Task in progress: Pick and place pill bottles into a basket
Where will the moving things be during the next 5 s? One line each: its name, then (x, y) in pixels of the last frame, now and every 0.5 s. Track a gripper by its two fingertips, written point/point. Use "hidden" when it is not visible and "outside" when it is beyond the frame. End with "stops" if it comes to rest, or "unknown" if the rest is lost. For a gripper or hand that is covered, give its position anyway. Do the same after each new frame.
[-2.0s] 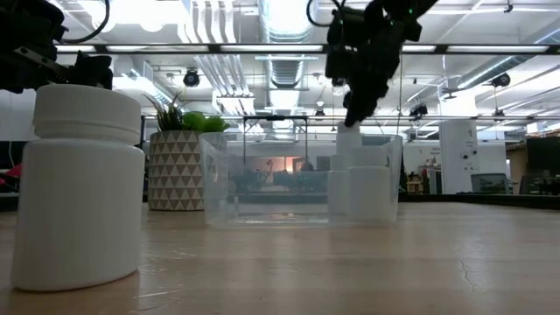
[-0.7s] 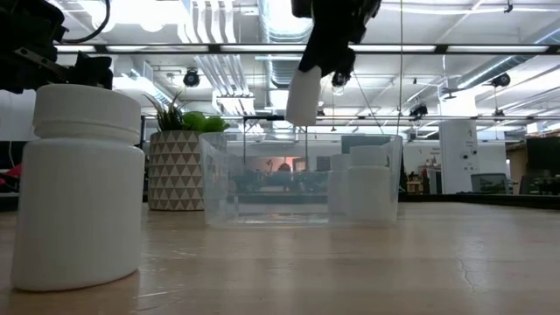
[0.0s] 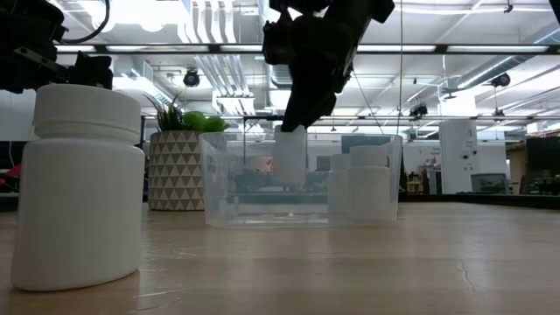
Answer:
white pill bottle: (290, 155) (292, 174) (296, 183) (302, 184) stops
robot's right gripper: (287, 132)/(289, 138) (288, 152)/(290, 157) (292, 159)/(294, 162) (301, 162)/(303, 166) (299, 149)/(301, 155) (292, 100)/(293, 111) (294, 73)/(290, 85) (298, 1)/(296, 20) outside outside outside

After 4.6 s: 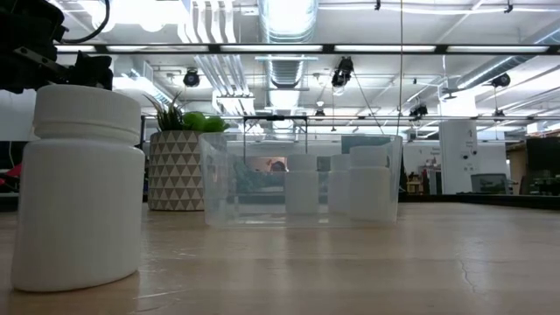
robot's left gripper: (103, 66)/(45, 35) (103, 66)/(45, 35) (103, 66)/(45, 35) (103, 66)/(45, 35) (103, 66)/(45, 35) (81, 53)/outside (113, 3)/outside outside outside outside outside
robot's right gripper: outside outside outside outside outside outside/(443, 12) (446, 16)/(435, 36) (444, 20)/(434, 38) (437, 48)/(428, 64) (434, 83)/(426, 95) (434, 85)/(426, 96)

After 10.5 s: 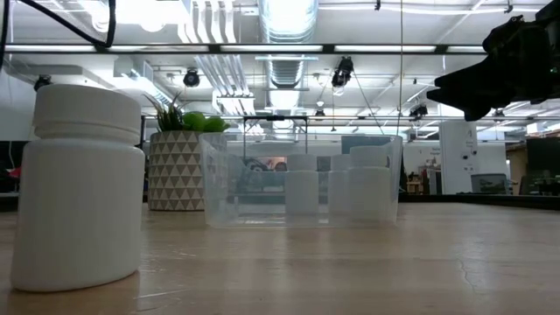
white pill bottle: hidden hidden hidden hidden hidden (63, 94) hidden hidden hidden hidden (244, 9)
robot's left gripper: outside outside outside outside outside (72, 45)/(110, 12) outside outside outside outside outside

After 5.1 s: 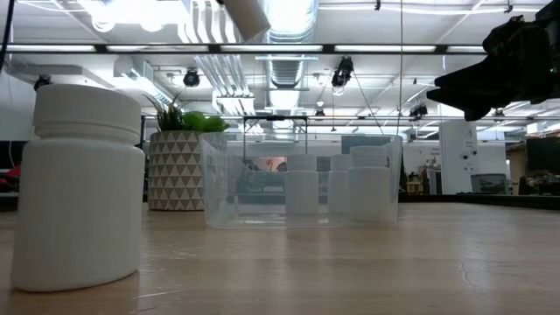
white pill bottle: (244, 9) (226, 53) (245, 71) (275, 74) (301, 77) (309, 88) (305, 104) (301, 122) (302, 150) (304, 168) (305, 179)
robot's left gripper: outside (213, 34)/(228, 22) (226, 56)/(240, 45) (258, 61)/(273, 48) (265, 71)/(281, 58) (309, 59)/(328, 41) (290, 70)/(308, 56) (289, 99)/(306, 87) (283, 127)/(302, 118) (278, 150)/(299, 142) (288, 157)/(311, 147)

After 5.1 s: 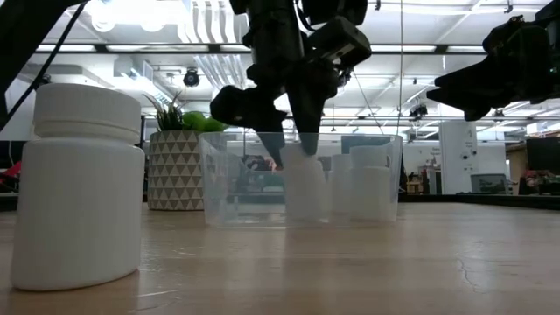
white pill bottle: (305, 181) (307, 181) (311, 180) (313, 179) (314, 178) (314, 178) (314, 177) (325, 177) (324, 177) (321, 178) (318, 178)
robot's left gripper: (284, 160)/(307, 151) (282, 161)/(305, 151) (292, 161)/(315, 150) (278, 161)/(300, 151) (283, 159)/(305, 147) (294, 157)/(316, 144) (291, 158)/(312, 146) (300, 157)/(323, 143) (300, 158)/(323, 144) (298, 159)/(318, 145) (292, 162)/(317, 149)

